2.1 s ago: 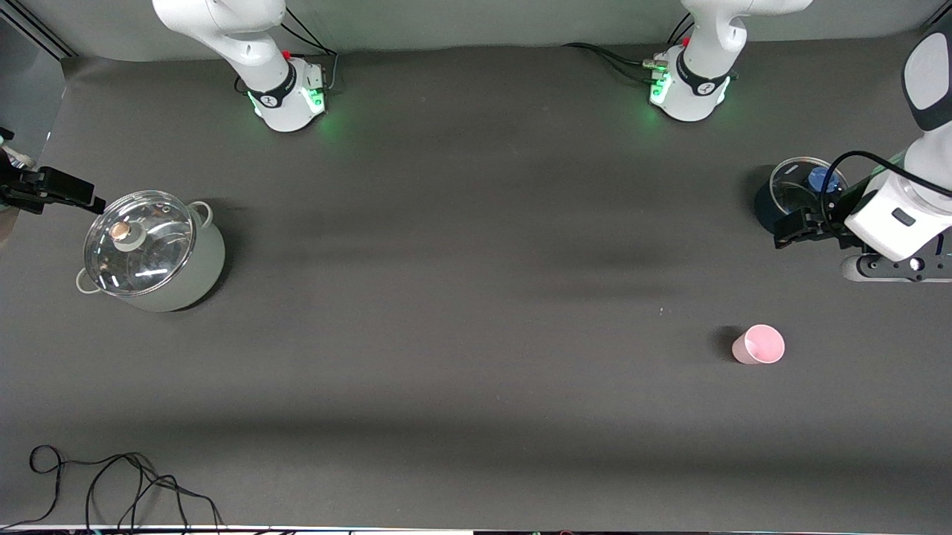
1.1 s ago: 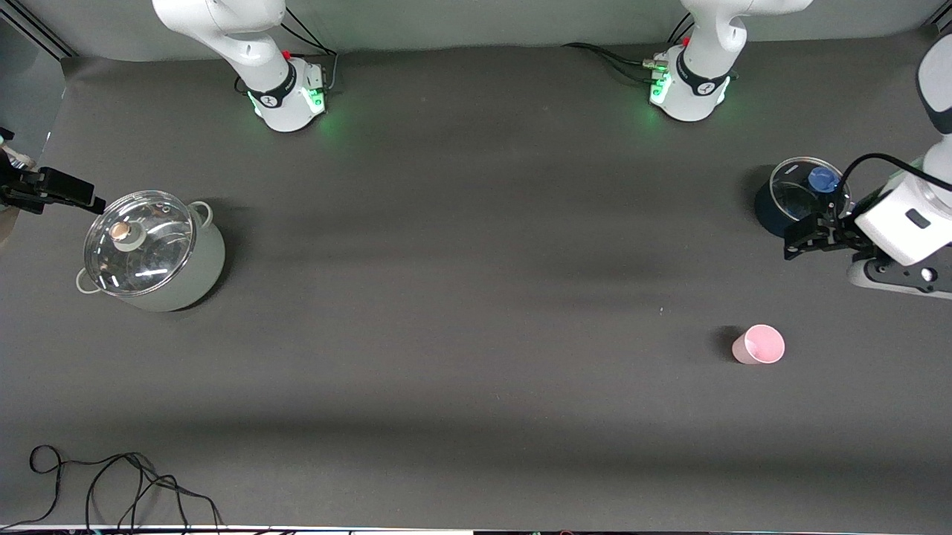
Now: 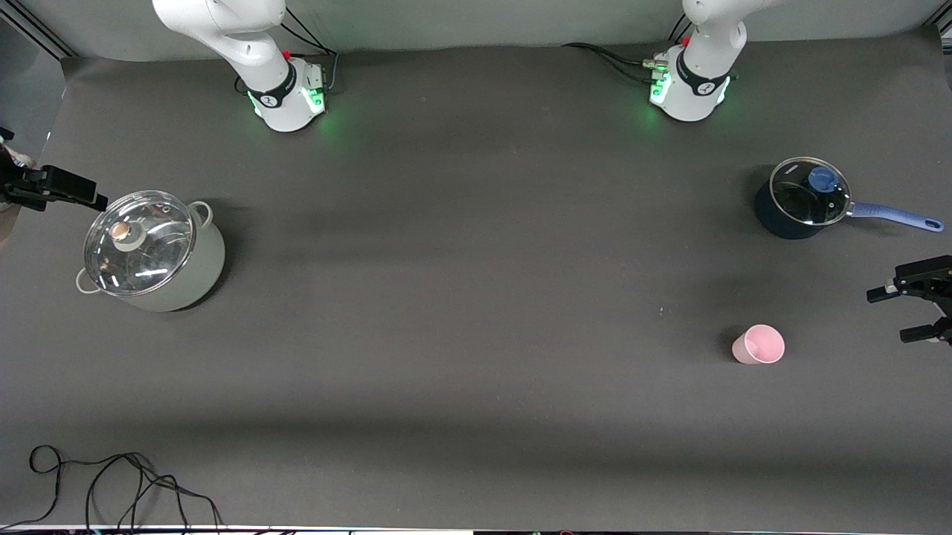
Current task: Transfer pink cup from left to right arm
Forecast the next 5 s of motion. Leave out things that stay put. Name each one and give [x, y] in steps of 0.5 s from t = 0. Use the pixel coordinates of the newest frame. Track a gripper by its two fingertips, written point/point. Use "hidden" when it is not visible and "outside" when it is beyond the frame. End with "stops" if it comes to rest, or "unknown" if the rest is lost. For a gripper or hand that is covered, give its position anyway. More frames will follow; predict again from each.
pink cup: [759, 345] [759, 345] [759, 345] [759, 345] [759, 345] [757, 345] [755, 346] [754, 346] [761, 355] [732, 362] [681, 368]
robot's left gripper: [868, 299]/[898, 336] [851, 295]/[864, 337] [820, 295]/[828, 338] [797, 304]/[807, 345] [786, 323]/[804, 363] [763, 334]/[782, 373] [744, 332]/[761, 371] [734, 338]/[745, 365] [737, 342]/[749, 369] [729, 358]/[742, 389] [656, 347]/[670, 380]

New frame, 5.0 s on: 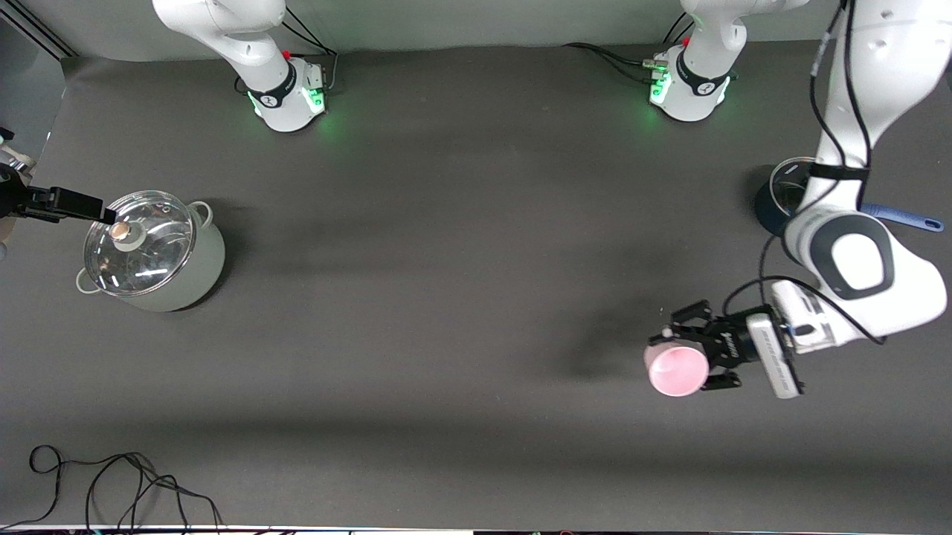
pink cup: [677, 369] [615, 339] [546, 296] [488, 253] [437, 211] [429, 204] [431, 206] [428, 204] [427, 205] [413, 207] [338, 210]
robot's left gripper: [650, 345]/[664, 377] [591, 317]/[607, 351] [529, 274]/[543, 310] [453, 227]/[468, 265] [418, 196]/[434, 232] [422, 200]/[438, 235] [423, 202]/[440, 237] [420, 199]/[438, 234] [420, 198]/[439, 235] [428, 198]/[455, 247] [454, 219]/[479, 266]
robot's right gripper: [61, 216]/[112, 218] [76, 211]/[127, 213] [167, 188]/[206, 217] [284, 181]/[304, 231] [379, 159]/[397, 210] [398, 149]/[418, 200] [416, 167]/[435, 207] [424, 188]/[426, 192] [424, 189]/[424, 191] [419, 192]/[420, 194] [332, 197]/[333, 198]

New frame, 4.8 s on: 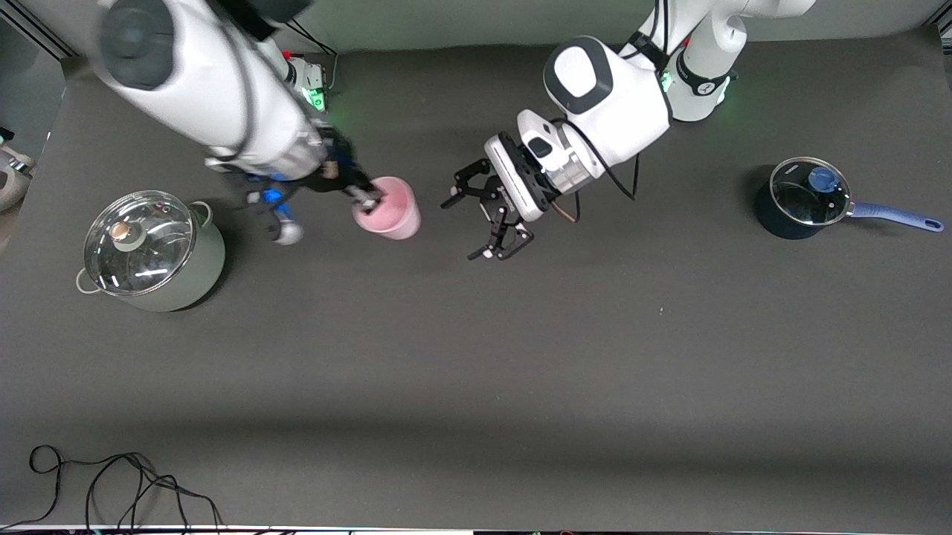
pink cup: [387, 208] [246, 215] [208, 249] [232, 282] [254, 291] [263, 294] stops
robot's left gripper: [442, 209]/[468, 256] [507, 239]/[527, 290] [633, 218]/[643, 264] [731, 203]/[759, 237] [792, 211]/[843, 223] [807, 219]/[867, 223] [802, 221]/[863, 224] [791, 224]/[852, 227] stops
robot's right gripper: [379, 195]/[380, 197] [233, 208]/[235, 208] [186, 250]/[188, 250] [220, 280]/[221, 281] [242, 288]/[243, 289] [256, 292]/[257, 293] [246, 291]/[269, 297] [196, 270]/[232, 280] [136, 224]/[178, 233] [77, 191]/[127, 202] [82, 196]/[132, 207]

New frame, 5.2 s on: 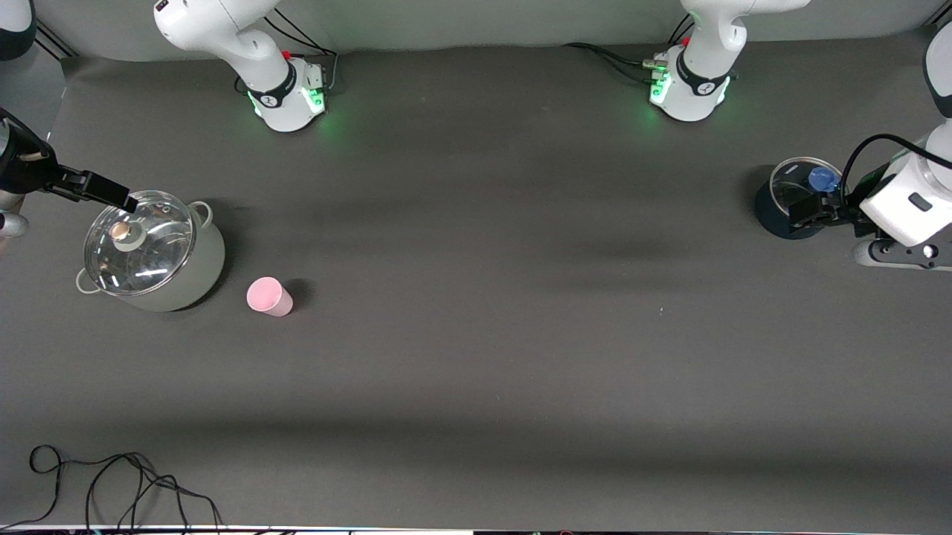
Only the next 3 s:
robot's right gripper: [82, 196]/[132, 207] [82, 196]/[133, 207] [81, 196]/[132, 206] [79, 194]/[132, 205] [83, 209]/[138, 217] [58, 230]/[116, 233] [60, 223]/[114, 225]

